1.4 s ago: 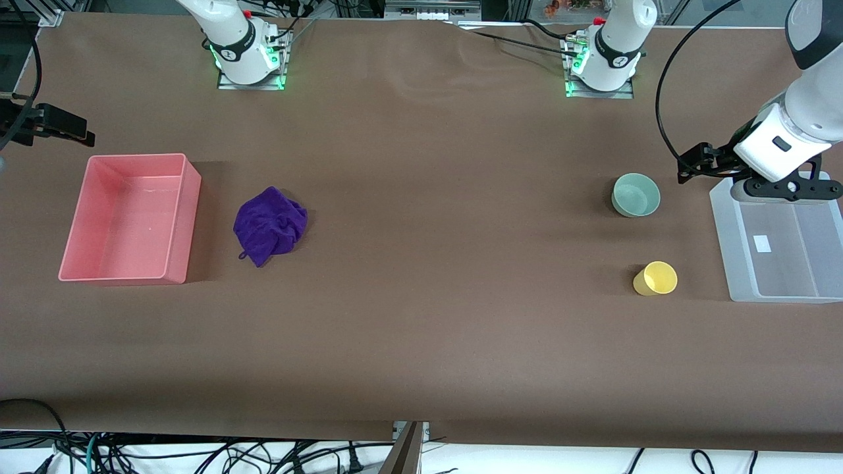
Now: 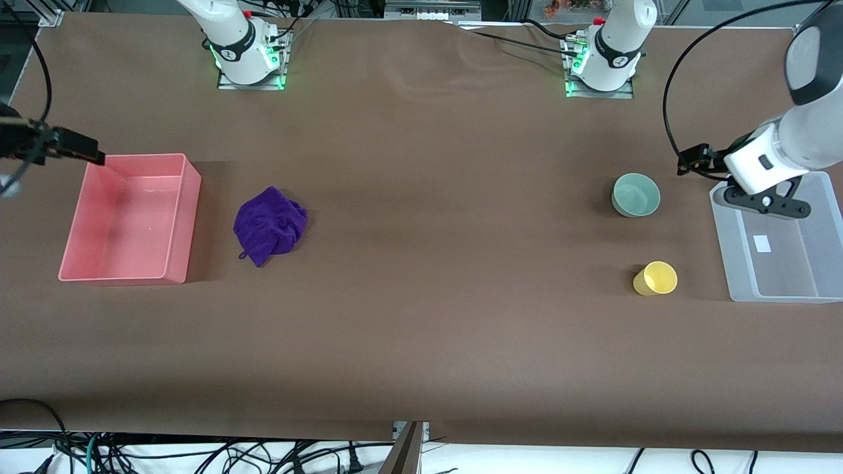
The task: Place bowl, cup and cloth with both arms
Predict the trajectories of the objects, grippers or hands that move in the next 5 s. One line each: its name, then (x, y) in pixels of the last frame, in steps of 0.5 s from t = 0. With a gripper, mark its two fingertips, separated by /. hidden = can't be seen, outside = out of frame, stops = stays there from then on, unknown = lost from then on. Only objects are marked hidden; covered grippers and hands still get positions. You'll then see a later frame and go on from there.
green bowl: (636, 195) (636, 195) (636, 195) (634, 194) (652, 197) (748, 194) (755, 209) (762, 224) (764, 228) hidden hidden
purple cloth: (270, 225) (270, 225) (270, 225) (270, 225) (273, 222) (271, 222) (208, 213) (144, 203) (126, 206) (149, 224) (149, 224)
robot's left gripper: (681, 171)/(727, 181) (658, 199)/(695, 215) (635, 196)/(666, 214) (638, 202)/(649, 212) (668, 212)/(669, 212) (770, 209)/(771, 210) (789, 237)/(790, 237) (788, 238)/(804, 248) (770, 231)/(807, 258) (668, 280)/(700, 298) (667, 281)/(674, 286)
robot's right gripper: (45, 159)/(100, 159) (129, 213)/(175, 209) (207, 236)/(245, 236) (249, 228)/(282, 231) (267, 225)/(288, 227) (275, 226)/(279, 226) (255, 222)/(259, 222) (147, 200)/(151, 199) (115, 196)/(120, 196) (85, 208)/(119, 202) (69, 173)/(118, 160)

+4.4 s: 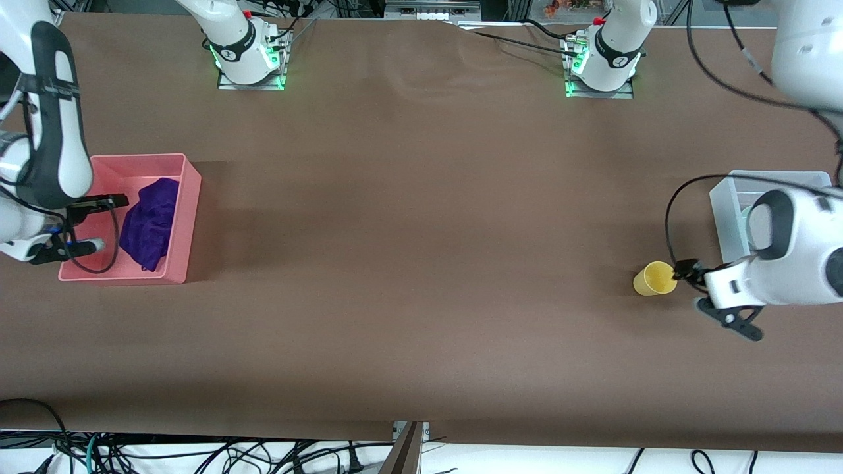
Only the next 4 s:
yellow cup: (656, 278) (658, 277) (684, 271) (774, 227) stops
robot's left gripper: (676, 275)/(711, 295) (665, 280)/(677, 287) (696, 278)/(697, 279) (800, 229)/(802, 230) (787, 232)/(788, 233) (794, 227)/(818, 245) (743, 209)/(786, 231) (669, 190)/(720, 206) (689, 171)/(742, 178)
robot's right gripper: (97, 206)/(124, 201) (71, 184)/(117, 169) (63, 158)/(115, 151) (47, 167)/(103, 161) (24, 159)/(82, 155) (27, 159)/(86, 157) stops

